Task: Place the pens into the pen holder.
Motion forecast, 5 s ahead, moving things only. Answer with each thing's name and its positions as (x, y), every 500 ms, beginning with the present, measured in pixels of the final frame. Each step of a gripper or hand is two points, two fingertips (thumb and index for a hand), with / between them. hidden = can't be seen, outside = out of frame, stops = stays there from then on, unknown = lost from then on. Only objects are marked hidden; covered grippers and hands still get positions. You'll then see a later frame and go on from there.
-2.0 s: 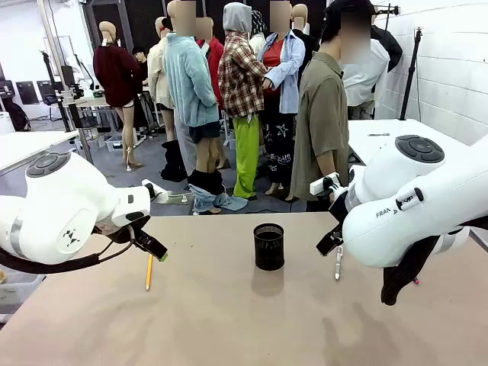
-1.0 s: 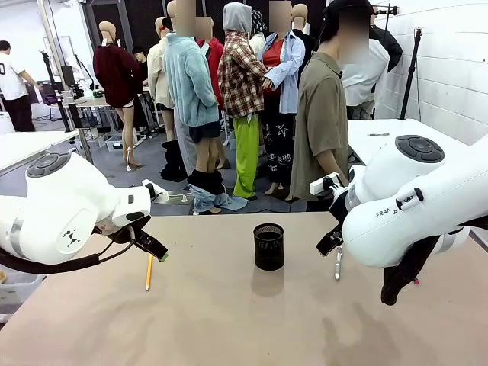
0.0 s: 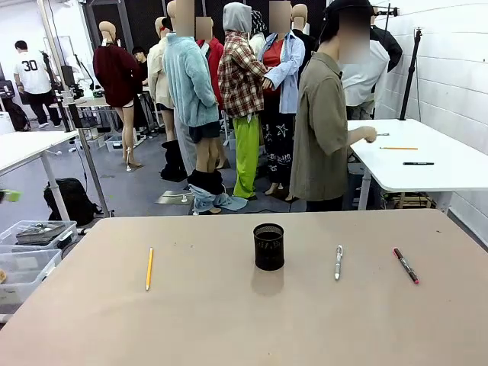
black marker with red cap: (406, 266) (406, 266) (406, 266) (406, 266) (406, 266) (406, 266) (406, 266) (406, 266) (406, 266) (408, 266) (398, 250)
black pen: (419, 163) (419, 163) (419, 163) (417, 158) (407, 133) hidden hidden hidden hidden hidden hidden
hand on the left: (376, 135)/(374, 140) (402, 140)/(403, 144) (416, 158)/(423, 157) (415, 158)/(422, 157) (405, 134)/(410, 131) (373, 120)/(377, 118) (366, 122)/(370, 123) (378, 131)/(383, 131) (392, 140)/(399, 140) (397, 145)/(404, 145) (392, 142)/(399, 142)
robot's left gripper: (23, 197)/(2, 183) outside outside stops
robot's right gripper: outside outside outside/(486, 202) (440, 180)/(423, 197) (431, 215)/(412, 229) (432, 232)/(410, 243) (414, 243)/(392, 254) (419, 253)/(394, 263) (416, 259)/(395, 267) (408, 262)/(401, 265) (396, 256)/(394, 257)

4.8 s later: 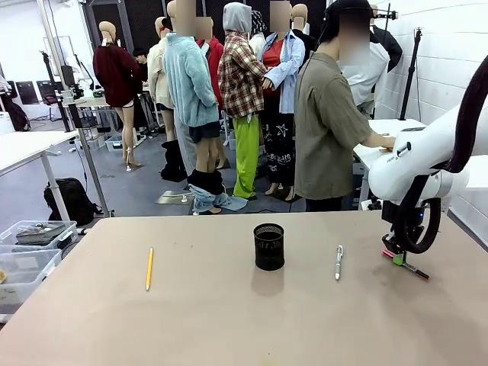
black marker with red cap: (406, 265) (386, 227) (327, 208) (278, 196) (268, 210) (266, 223) (268, 238) (267, 242) stops
orange pencil: (399, 148) hidden hidden hidden hidden hidden hidden hidden hidden hidden (345, 135)
grey and white pen: (379, 135) hidden hidden hidden hidden hidden hidden hidden hidden hidden (342, 136)
hand on the left: (396, 145)/(403, 146) (387, 136)/(394, 137) outside outside outside (384, 130)/(389, 133) outside (374, 127)/(378, 129) outside (359, 127)/(364, 130) (344, 144)/(344, 150)
hand on the right: outside outside outside outside outside outside outside outside outside (358, 124)/(364, 128) (354, 128)/(354, 134)
robot's right gripper: (402, 262)/(399, 264) (383, 229)/(382, 231) (318, 184)/(318, 186) (274, 193)/(275, 195) (264, 207)/(266, 209) (260, 218)/(261, 220) (265, 214)/(269, 221) (306, 193)/(312, 206) (341, 201)/(347, 218) (324, 227)/(339, 246) (328, 239)/(350, 254)

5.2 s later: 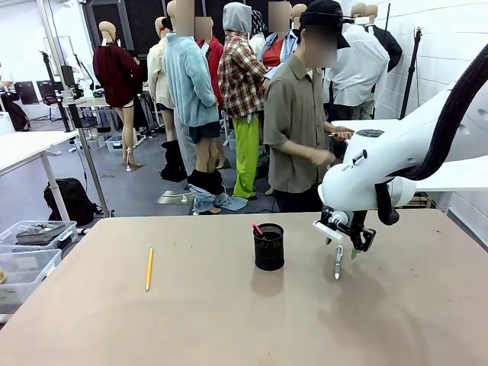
silver pen with grey grip: (339, 262) (339, 262) (339, 262) (339, 262) (335, 255) (331, 248) (322, 235) (312, 219) (321, 218) (377, 217) (434, 217)
black pen: (343, 136) (335, 140) hidden hidden hidden (317, 184) (316, 185) (317, 187) (314, 194) (297, 204) (281, 214)
orange pencil: (345, 135) (336, 140) hidden hidden hidden (319, 183) (318, 184) (319, 187) (315, 195) (298, 203) (281, 210)
grey and white pen: (342, 136) (333, 140) hidden hidden hidden (316, 183) (314, 184) (316, 186) (313, 192) (297, 202) (282, 213)
hand on the left: (334, 156)/(331, 163) (289, 180)/(285, 187) (280, 190)/(277, 197) (271, 201)/(268, 207) (255, 207)/(253, 213) (240, 213)/(237, 219) (232, 216)/(229, 222) (243, 215)/(239, 221) (276, 208)/(271, 214) (266, 210)/(261, 216) (257, 212)/(252, 219)
hand on the right: (351, 131)/(348, 137) (337, 137)/(332, 145) outside outside outside (307, 182)/(309, 191) (305, 183)/(308, 192) (306, 185)/(310, 194) (300, 189)/(306, 198) (284, 196)/(289, 204) (267, 203)/(271, 211)
robot's right gripper: (329, 244)/(352, 257) (326, 251)/(351, 262) (324, 256)/(349, 265) (331, 260)/(341, 264) (336, 262)/(340, 264) (333, 255)/(337, 257) (320, 237)/(323, 239) (311, 222)/(312, 223) (311, 222)/(312, 224) (314, 221)/(315, 222) (382, 218)/(383, 219)

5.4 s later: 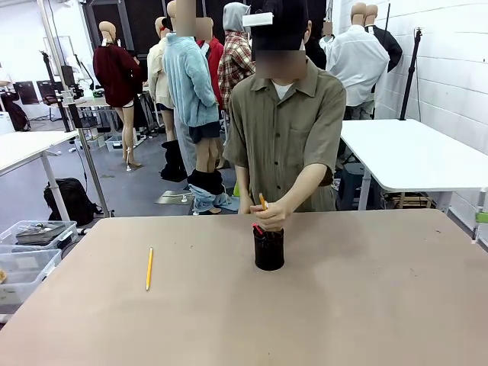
silver pen with grey grip: (479, 217) (426, 198) (373, 178) (322, 177) (280, 189) (271, 206) (269, 218) (265, 240) stops
black pen: (268, 222) (268, 233) (269, 244) (269, 249) stops
orange pencil: (268, 217) (270, 228) (272, 239) (273, 244) stops
grey and white pen: (269, 221) (270, 232) (272, 243) (272, 247) stops
hand on the left: (249, 214)/(244, 220) (246, 215)/(241, 221) (243, 216)/(239, 222) (237, 216)/(234, 223) (232, 218)/(229, 224) (235, 219)/(231, 225) (240, 218)/(236, 225) (243, 218)/(239, 224) (246, 218)/(242, 224) stops
hand on the right: (254, 208)/(257, 216) (283, 210)/(287, 218) (313, 213)/(317, 220) (324, 213)/(328, 220) (323, 213)/(327, 220) (326, 212)/(330, 219) (331, 212)/(334, 219) stops
robot's right gripper: (470, 217)/(472, 218) (453, 208)/(454, 209) (381, 177)/(381, 178) (305, 173)/(306, 174) (278, 192)/(280, 195) (270, 207)/(271, 209) (266, 216)/(267, 218) (268, 215)/(271, 222) (306, 194)/(312, 208) (386, 180)/(385, 194) (455, 193)/(444, 200)

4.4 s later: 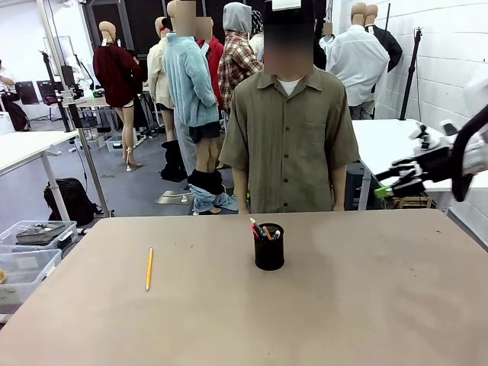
robot's left gripper: outside outside outside (11, 196)/outside (87, 194)/(61, 183) (97, 203)/(67, 194) (127, 217)/(97, 216) (161, 238)/(131, 239) (162, 241)/(133, 242) (167, 256)/(138, 258) (166, 261)/(138, 264)
robot's right gripper: (372, 180)/(373, 194) (442, 189)/(433, 198) outside outside stops

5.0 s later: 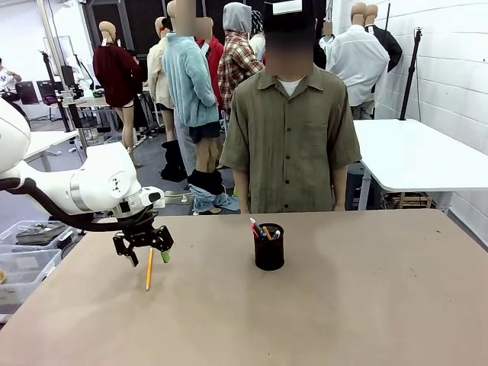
yellow pencil: (149, 269) (149, 269) (146, 271) (157, 254) (171, 239) (190, 223) (218, 198) (232, 187) (239, 181) (258, 193) (269, 200)
robot's left gripper: (166, 261)/(138, 264) (159, 270)/(140, 271) (148, 271)/(143, 271) (152, 265)/(150, 265) (179, 232)/(178, 232) (187, 229)/(186, 228) (219, 199)/(219, 198) (227, 195)/(227, 194) (240, 182)/(239, 181) (267, 199)/(267, 198) (270, 206)/(270, 205)

